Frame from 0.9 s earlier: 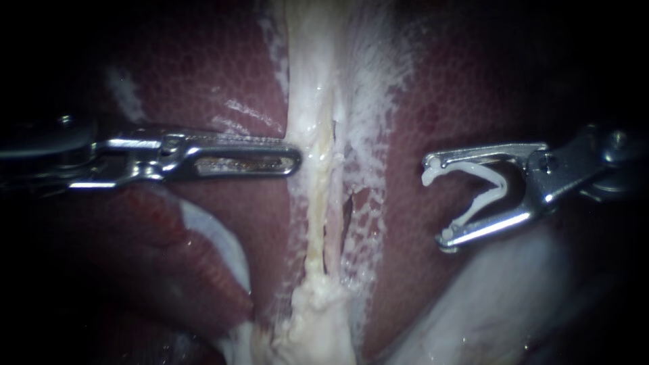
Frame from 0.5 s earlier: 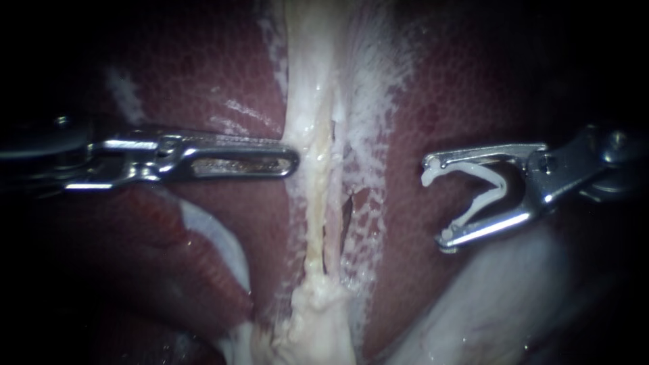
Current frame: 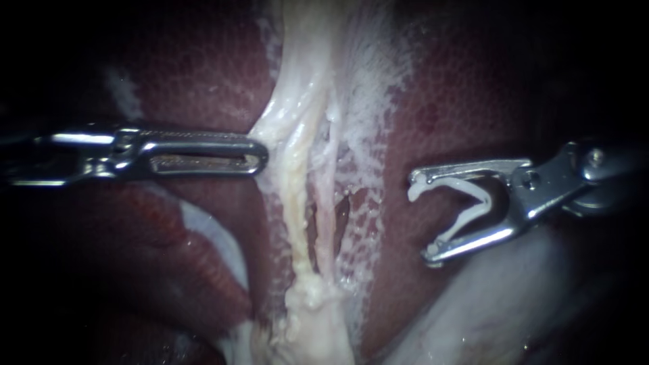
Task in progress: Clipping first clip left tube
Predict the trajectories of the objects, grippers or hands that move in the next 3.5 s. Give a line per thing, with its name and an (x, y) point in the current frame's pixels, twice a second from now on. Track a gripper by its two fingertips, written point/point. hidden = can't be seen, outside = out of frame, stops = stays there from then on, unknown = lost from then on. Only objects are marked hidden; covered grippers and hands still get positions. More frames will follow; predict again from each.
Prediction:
white surgical clip: (453, 208) (397, 245) (354, 271) (331, 269) (315, 283) (304, 288) (293, 290) (283, 292)
yellowish tube with white tissue: (295, 181) (287, 183) (283, 184) stops
left gripper: (263, 148)/(268, 158) (254, 156)/(258, 166) (248, 160)/(253, 170) (248, 162)/(253, 172) stops
right gripper: (411, 177)/(427, 262) (359, 217)/(370, 293) (319, 245)/(326, 315) (301, 242)/(303, 308) (292, 256)/(287, 323) (280, 267)/(274, 322) (267, 276)/(263, 314) (253, 285)/(251, 307)

